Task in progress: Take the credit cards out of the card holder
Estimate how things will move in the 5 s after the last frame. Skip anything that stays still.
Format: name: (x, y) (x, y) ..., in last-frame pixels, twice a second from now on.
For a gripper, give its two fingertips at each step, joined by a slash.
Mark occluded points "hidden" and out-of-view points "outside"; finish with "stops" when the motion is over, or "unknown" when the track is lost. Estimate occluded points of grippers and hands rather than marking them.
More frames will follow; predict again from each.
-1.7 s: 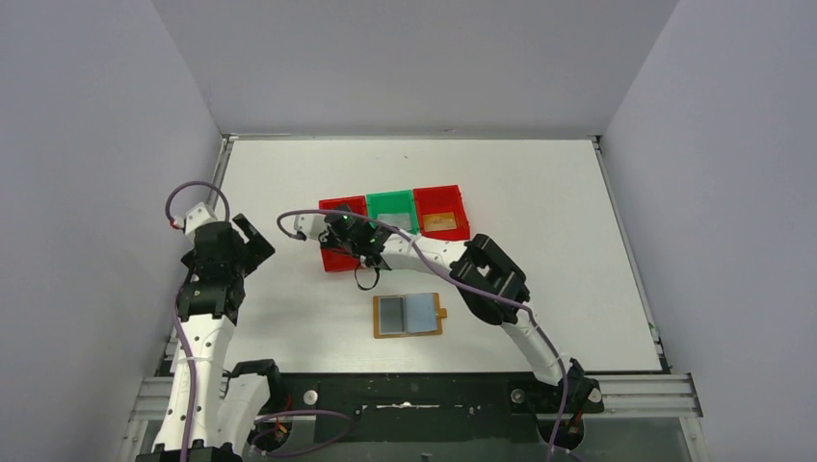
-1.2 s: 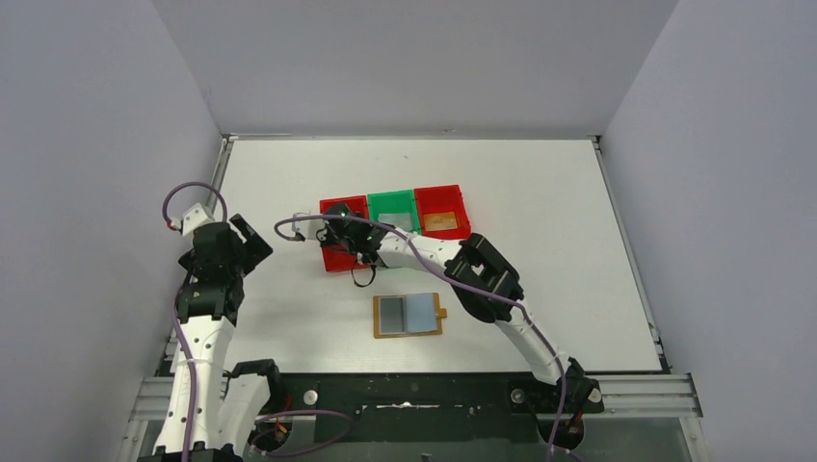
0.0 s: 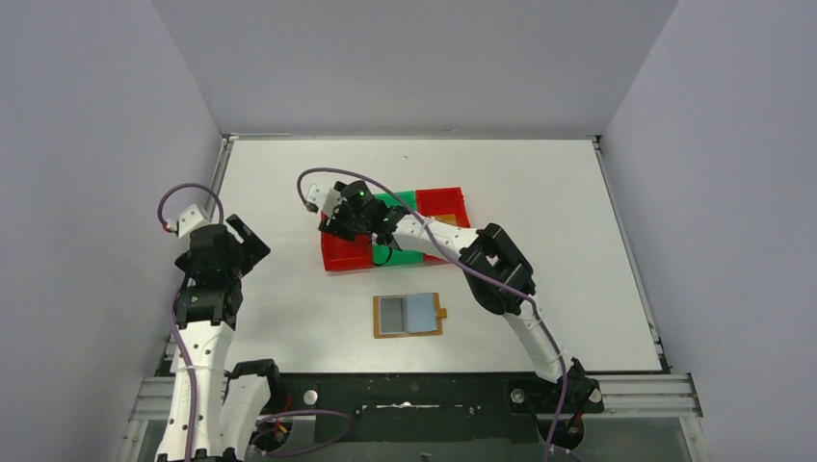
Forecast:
tan card holder: (408, 314) (408, 314) (408, 314) (408, 314) (408, 314) (407, 314) (407, 314) (403, 316) (396, 318) stops
robot's left gripper: (225, 265)/(256, 241) (233, 263)/(264, 241) (238, 262)/(269, 241) (239, 262)/(270, 242) (238, 262)/(270, 241) (239, 262)/(270, 241) (262, 256)/(291, 240) (354, 291)/(373, 285) (368, 313)/(383, 304) (379, 312)/(386, 307) (381, 321)/(383, 320)
robot's right gripper: (337, 223)/(345, 201) (358, 221)/(381, 209) (377, 308)/(403, 304) (376, 306)/(397, 304) (379, 310)/(395, 308) (384, 308)/(385, 308) (386, 305)/(386, 305) (381, 305)/(381, 305) stops

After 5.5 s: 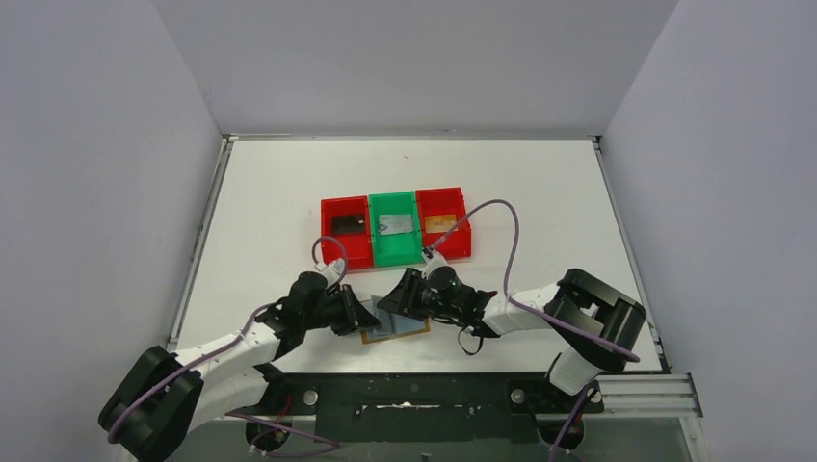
robot's left gripper: (381, 323)/(381, 323) (393, 312)/(399, 310) (406, 317)/(416, 316) (392, 301)/(403, 299) (378, 308)/(392, 304) (384, 311)/(398, 307) (391, 314)/(404, 308) (397, 314)/(403, 311) (398, 316)/(398, 316) stops
robot's right gripper: (379, 304)/(387, 307) (413, 304)/(419, 306) (428, 300)/(432, 301) (417, 301)/(422, 302) (403, 303)/(408, 304) (410, 308)/(415, 309) stops

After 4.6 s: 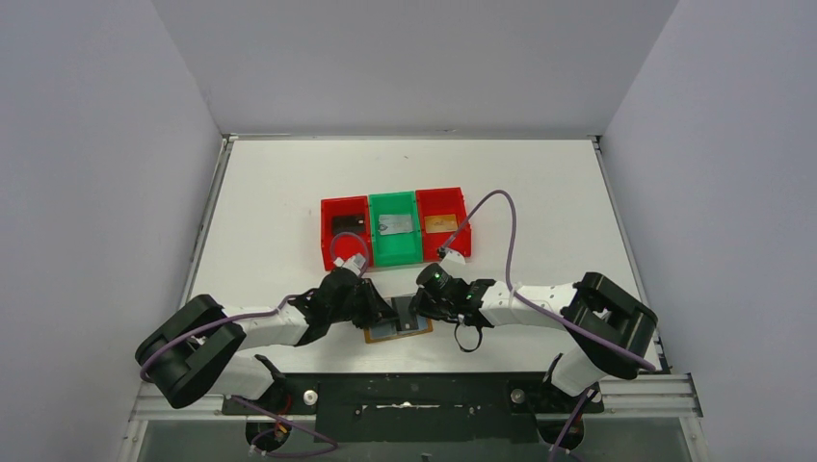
black credit card: (406, 314) (406, 314) (405, 314) (404, 314) (400, 314) (391, 313) (384, 310) (377, 309) (369, 297) (363, 283) (367, 272)
robot's left gripper: (398, 317)/(399, 316) (398, 317)/(398, 317) (398, 317)/(398, 317) (396, 319)/(400, 316) (395, 317)/(395, 317) (386, 317)/(386, 317) (382, 313)/(382, 313) (375, 313)/(375, 313) (363, 306)/(363, 306) (361, 288)/(361, 288) (360, 275)/(360, 275)
robot's right gripper: (411, 307)/(414, 308) (411, 307)/(414, 308) (411, 307)/(414, 308) (411, 306)/(413, 308) (411, 307)/(413, 308) (408, 305)/(414, 307) (401, 298)/(415, 302) (388, 301)/(400, 303) (389, 304)/(401, 306) (389, 286)/(403, 285) (396, 276)/(409, 276)

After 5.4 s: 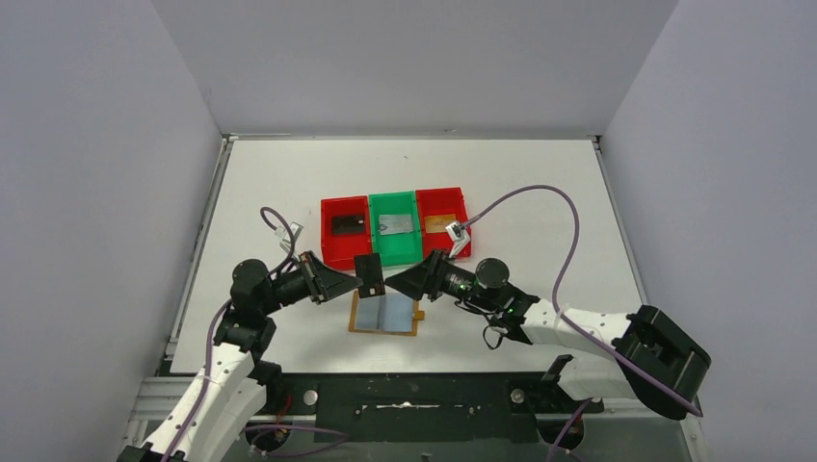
black credit card: (369, 274) (371, 277) (373, 278) (385, 269) (380, 239) hidden hidden hidden hidden hidden hidden
robot's left gripper: (363, 280)/(363, 280) (364, 283)/(364, 283) (365, 285)/(365, 285) (324, 260)/(345, 255) (267, 256)/(300, 241) (239, 260)/(272, 239) (234, 260)/(268, 239) (229, 262)/(263, 239) stops
robot's right gripper: (386, 279)/(395, 278) (376, 275)/(378, 274) (376, 278)/(376, 278) (391, 267)/(391, 267) (383, 240)/(383, 240) (355, 225)/(355, 225) (346, 229)/(346, 229) (348, 217)/(348, 217) (351, 219)/(352, 217) (352, 225)/(354, 213) (350, 227)/(355, 212)

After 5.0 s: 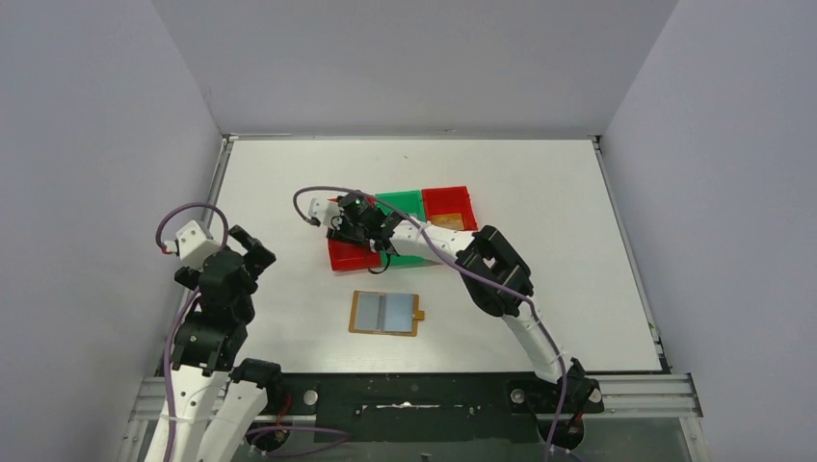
robot's left gripper: (224, 265)/(256, 240) (226, 264)/(259, 240) (230, 264)/(263, 241) (230, 264)/(263, 241) (230, 264)/(263, 241) (231, 264)/(264, 241) (243, 261)/(277, 241) (310, 278)/(335, 266) (340, 301)/(361, 290) (350, 310)/(372, 299) (361, 309)/(381, 299)
robot's right gripper: (350, 227)/(355, 212) (360, 216)/(377, 205) (358, 295)/(380, 291) (356, 307)/(380, 303) (359, 308)/(380, 304) (363, 307)/(374, 304) (368, 307)/(375, 305) (370, 306)/(376, 306) stops

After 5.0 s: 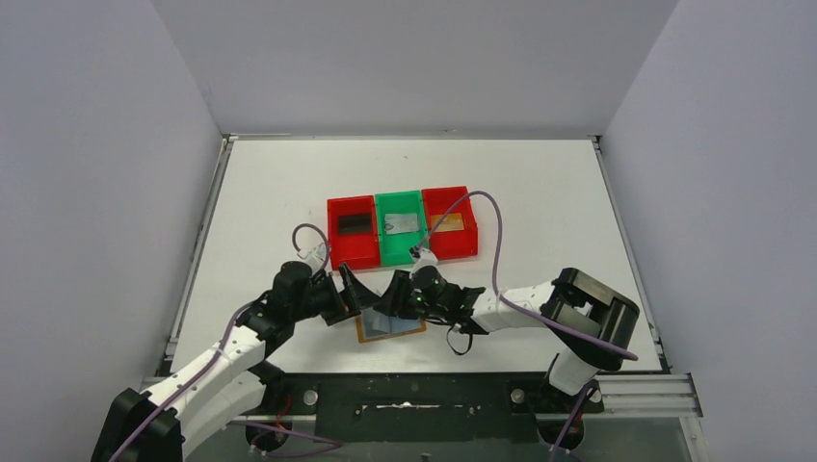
robot's left gripper: (362, 310)/(381, 300) (379, 318)/(396, 311) (391, 316)/(406, 309) (380, 305)/(399, 299) (328, 294)/(355, 282) (297, 299)/(321, 280) (294, 300)/(318, 280) (299, 303)/(323, 283) (329, 304)/(353, 290) (345, 306)/(368, 294) (356, 310)/(377, 299)
robot's right gripper: (375, 305)/(383, 307) (381, 307)/(390, 309) (393, 305)/(405, 308) (412, 299)/(422, 302) (382, 298)/(395, 298) (358, 313)/(379, 309) (366, 318)/(384, 313) (371, 314)/(378, 313) (387, 310)/(391, 310) stops

